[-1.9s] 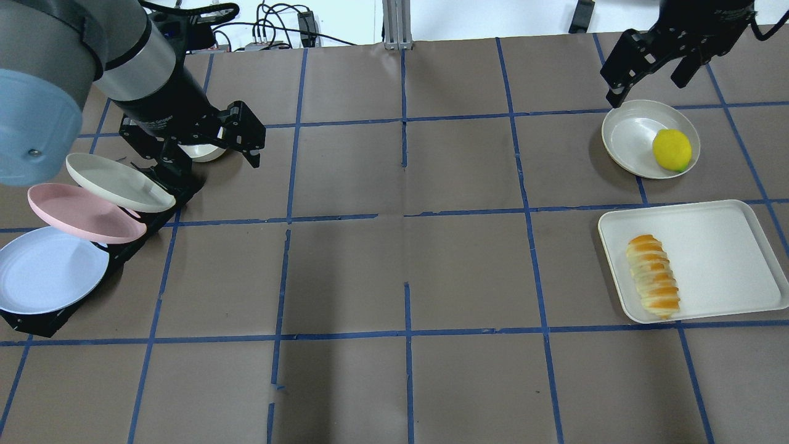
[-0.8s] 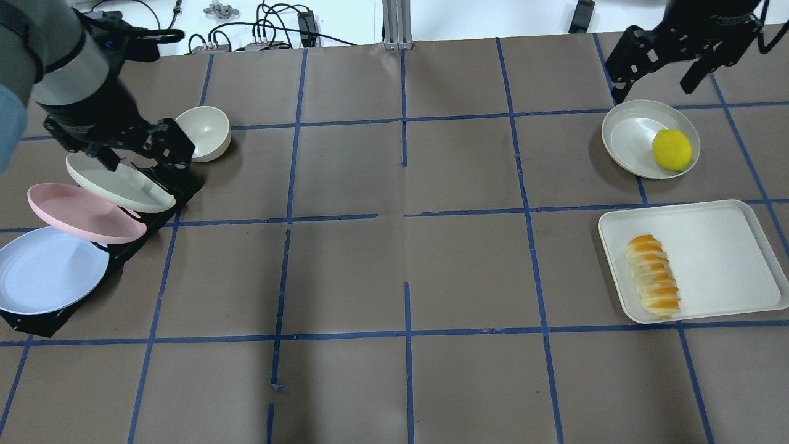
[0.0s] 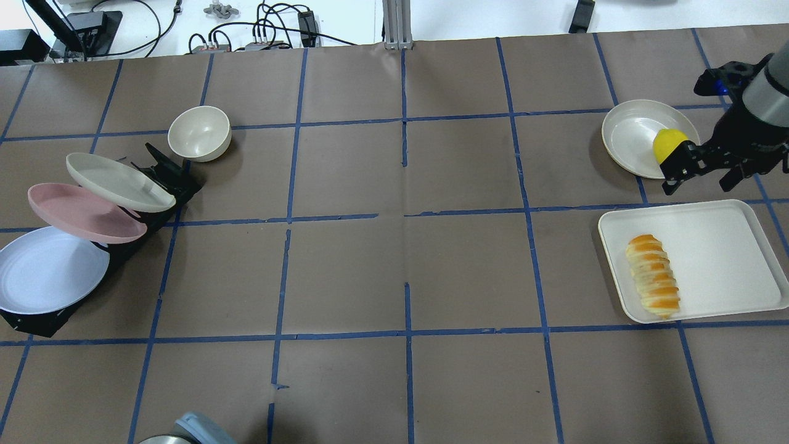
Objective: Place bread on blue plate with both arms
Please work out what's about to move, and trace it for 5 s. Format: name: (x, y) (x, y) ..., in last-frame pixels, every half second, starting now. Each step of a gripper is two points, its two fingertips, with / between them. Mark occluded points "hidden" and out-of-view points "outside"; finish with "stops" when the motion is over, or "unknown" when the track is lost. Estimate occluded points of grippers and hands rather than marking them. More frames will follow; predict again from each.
blue plate: (49, 270) (49, 270) (49, 270) (49, 270) (49, 270) (50, 270) (48, 268) (24, 258) (0, 254) (34, 237) (126, 211)
robot's left gripper: outside outside outside outside outside/(19, 256) (9, 253)/(26, 254) (9, 247)/(11, 247) outside outside outside (87, 186)/(89, 186)
robot's right gripper: (668, 191)/(722, 189) (667, 215)/(719, 221) (667, 214)/(718, 222) (676, 195)/(729, 201) (656, 212)/(708, 224) (648, 223)/(696, 231) (627, 242)/(673, 249) (628, 241)/(670, 247) (627, 241)/(669, 247) (625, 244)/(666, 250) (629, 247)/(660, 251)

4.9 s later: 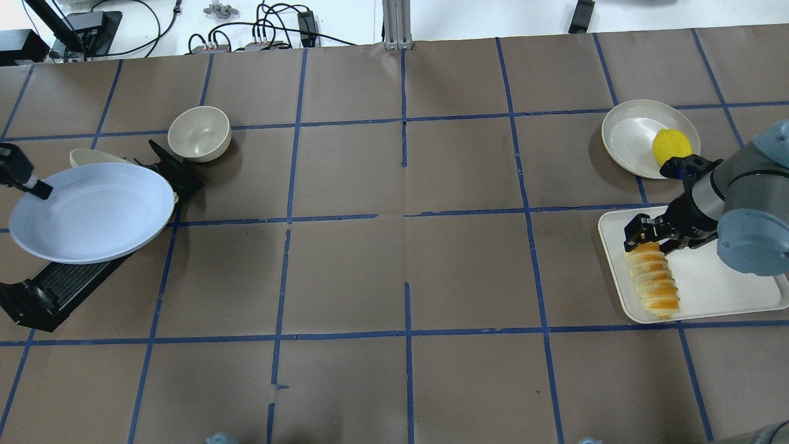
blue plate: (92, 212) (204, 207) (315, 202) (387, 205) (401, 217) (407, 227) (400, 232) stops
bread roll: (653, 276) (663, 268) (672, 260) (689, 232) (681, 177) (649, 139) (569, 152) (502, 178) (441, 206) (415, 215) (408, 220)
robot's left gripper: (42, 197)/(44, 197) (200, 180)/(201, 179) (295, 194)/(297, 193) (335, 204)/(336, 203) (358, 218)/(360, 218) (356, 217)/(371, 213) (318, 205)/(364, 199) (274, 188)/(319, 188) (202, 168)/(253, 166) (163, 134)/(225, 127) (175, 127)/(242, 122)
robot's right gripper: (626, 246)/(663, 250) (641, 251)/(651, 252) (653, 243)/(657, 243) (678, 201)/(683, 201) (682, 129)/(688, 128) (631, 101)/(637, 100) (548, 114)/(554, 113) (487, 143)/(492, 142) (423, 176)/(428, 175) (396, 188)/(400, 187) (390, 195)/(394, 194)

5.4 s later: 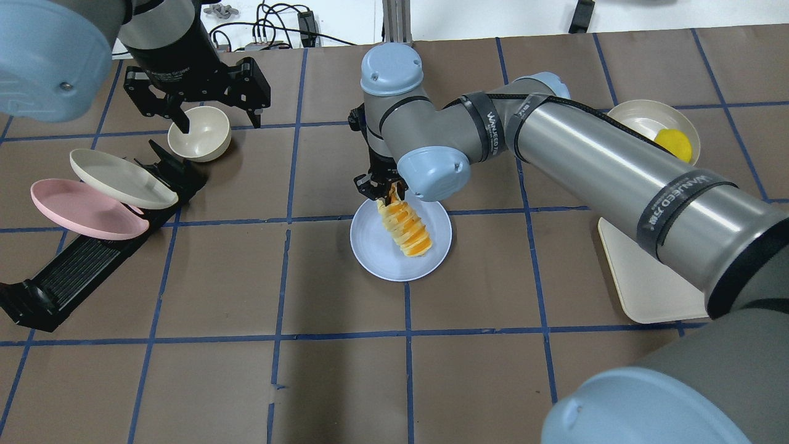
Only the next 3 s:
robot's right gripper: (389, 200)/(398, 197) (376, 205)/(416, 191) (404, 159)/(451, 145) (470, 87)/(526, 78) (532, 74)/(597, 67) (557, 101)/(626, 98) (570, 123)/(642, 119)

